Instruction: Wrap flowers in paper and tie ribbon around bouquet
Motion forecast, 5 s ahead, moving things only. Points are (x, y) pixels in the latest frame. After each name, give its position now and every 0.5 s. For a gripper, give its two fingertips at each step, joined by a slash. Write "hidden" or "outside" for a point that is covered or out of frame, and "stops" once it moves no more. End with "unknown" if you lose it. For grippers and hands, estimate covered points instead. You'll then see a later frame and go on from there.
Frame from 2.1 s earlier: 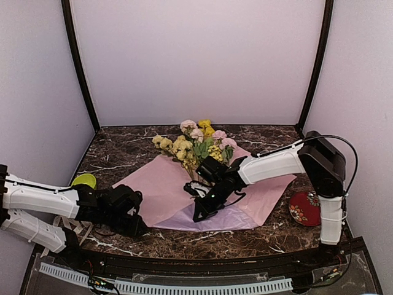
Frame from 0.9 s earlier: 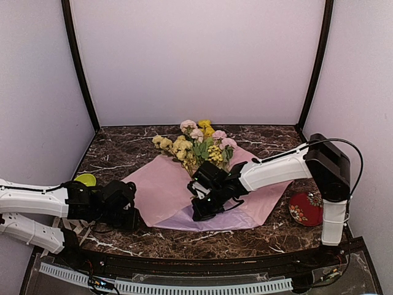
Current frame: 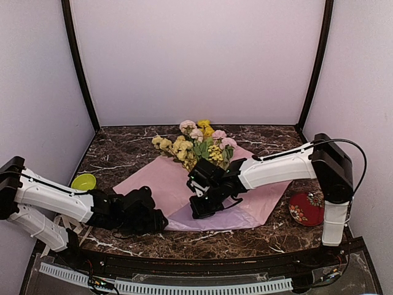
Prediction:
pink and purple wrapping paper: (203, 189) (203, 189) (203, 189) (203, 189) (203, 189) (203, 189) (203, 189) (215, 188) (224, 186) (226, 184) (228, 184)
robot's left gripper: (153, 226)/(168, 223) (151, 236)/(167, 230) (151, 230)/(167, 224) (161, 225)/(171, 221) (153, 227)/(163, 223) (152, 227)/(163, 221) (159, 223)/(161, 222) (172, 212)/(172, 212) (185, 204)/(186, 204) (197, 205)/(197, 205) (200, 209)/(200, 209)
robot's right gripper: (194, 217)/(194, 217) (195, 223)/(196, 223) (197, 225)/(197, 225) (197, 225)/(197, 224) (198, 225)/(198, 225) (198, 225)/(198, 225) (198, 225)/(198, 225) (198, 224)/(198, 224) (199, 220)/(200, 220) (198, 216)/(198, 216) (210, 183)/(213, 185)

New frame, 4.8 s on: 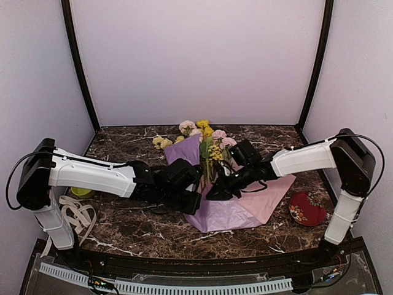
robot's left gripper: (198, 207)/(199, 207) (202, 210)/(203, 210) (204, 212)/(204, 212) (205, 213)/(205, 213) (205, 212)/(205, 213) (205, 212)/(205, 212) (213, 201)/(221, 206) (223, 207)/(227, 212) (213, 218)/(216, 223) (221, 210)/(227, 222) (190, 190)/(198, 197)
robot's right gripper: (208, 197)/(208, 197) (204, 165)/(212, 170) (200, 156)/(210, 162) (197, 153)/(208, 161) (200, 144)/(212, 151) (200, 164)/(201, 164) (204, 166)/(204, 166) (208, 165)/(208, 165) (220, 159)/(221, 159) (222, 164)/(222, 164) (222, 164)/(222, 164)

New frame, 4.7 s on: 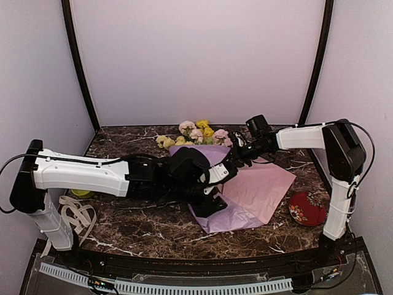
robot's left gripper: (217, 192)/(225, 205) (197, 201)/(204, 208) (201, 212)/(207, 220) (203, 214)/(210, 222) (203, 216)/(210, 224) (202, 217)/(210, 225) (202, 217)/(210, 225) (201, 217)/(210, 225) (185, 192)/(198, 196) (176, 197)/(186, 196) (175, 190)/(180, 190)
robot's right gripper: (222, 164)/(222, 164) (221, 164)/(221, 164) (218, 165)/(222, 167) (216, 179)/(225, 183) (225, 182)/(234, 183) (221, 219)/(222, 220) (220, 221)/(220, 221) (218, 227)/(218, 227) stops

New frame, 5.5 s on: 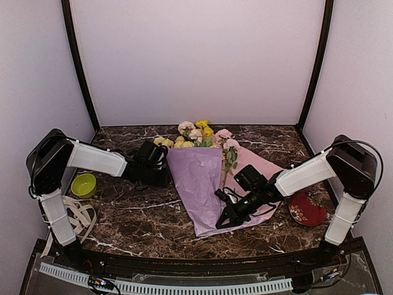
pink and purple wrapping paper: (226, 186) (226, 186) (225, 186) (225, 186) (225, 186) (225, 186) (225, 186) (225, 186) (224, 185) (217, 180) (218, 181)
robot's left gripper: (165, 180)/(171, 181) (197, 211)/(201, 216) (194, 225)/(198, 231) (198, 216)/(203, 223) (202, 216)/(207, 223) stops
robot's right gripper: (218, 227)/(218, 227) (218, 227)/(218, 227) (217, 227)/(217, 227) (219, 227)/(219, 227) (226, 219)/(228, 219) (254, 210)/(271, 216) (259, 217)/(274, 227) (262, 216)/(267, 219) (265, 214)/(265, 214) (254, 197)/(255, 197) (247, 203)/(256, 206)

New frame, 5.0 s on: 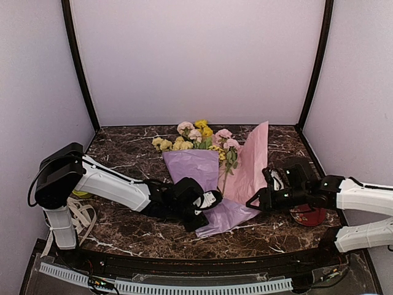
pink and purple wrapping paper: (219, 181) (224, 184) (224, 184) (224, 184) (222, 179) (219, 178) (221, 178) (222, 178) (217, 175) (214, 176) (209, 177)
robot's left gripper: (203, 216)/(208, 224) (204, 216)/(208, 224) (204, 216)/(209, 225) (206, 207)/(212, 217) (212, 205)/(217, 214) (211, 206)/(217, 214) (212, 206)/(217, 214) (212, 206)/(217, 214) (211, 206)/(217, 214) (211, 205)/(217, 213) (204, 187)/(213, 195)
robot's right gripper: (247, 204)/(256, 207) (248, 212)/(257, 213) (255, 213)/(255, 213) (253, 211)/(254, 211) (242, 205)/(242, 205) (232, 213)/(244, 209) (245, 212)/(247, 212) (237, 213)/(237, 213) (215, 216)/(217, 215) (210, 220)/(210, 220) (209, 225)/(210, 225)

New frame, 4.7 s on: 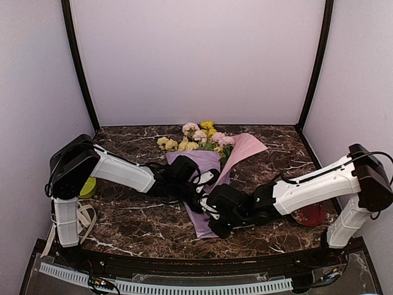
pink and purple wrapping paper: (212, 177) (207, 178) (205, 179) (205, 179) (205, 178) (202, 180) stops
robot's left gripper: (209, 201)/(216, 208) (197, 177)/(206, 184) (194, 153)/(205, 161) (205, 160)/(212, 166) (189, 167)/(189, 167) (173, 185)/(173, 185) (174, 183)/(174, 183) (175, 184)/(175, 184) (176, 184)/(176, 184) stops
robot's right gripper: (210, 223)/(210, 223) (208, 227)/(209, 227) (207, 229)/(207, 229) (207, 230)/(207, 229) (207, 231)/(207, 231) (206, 230)/(206, 230) (202, 242)/(206, 235) (189, 215)/(192, 211) (197, 237)/(198, 235) (206, 239)/(208, 236) (185, 226)/(187, 223)

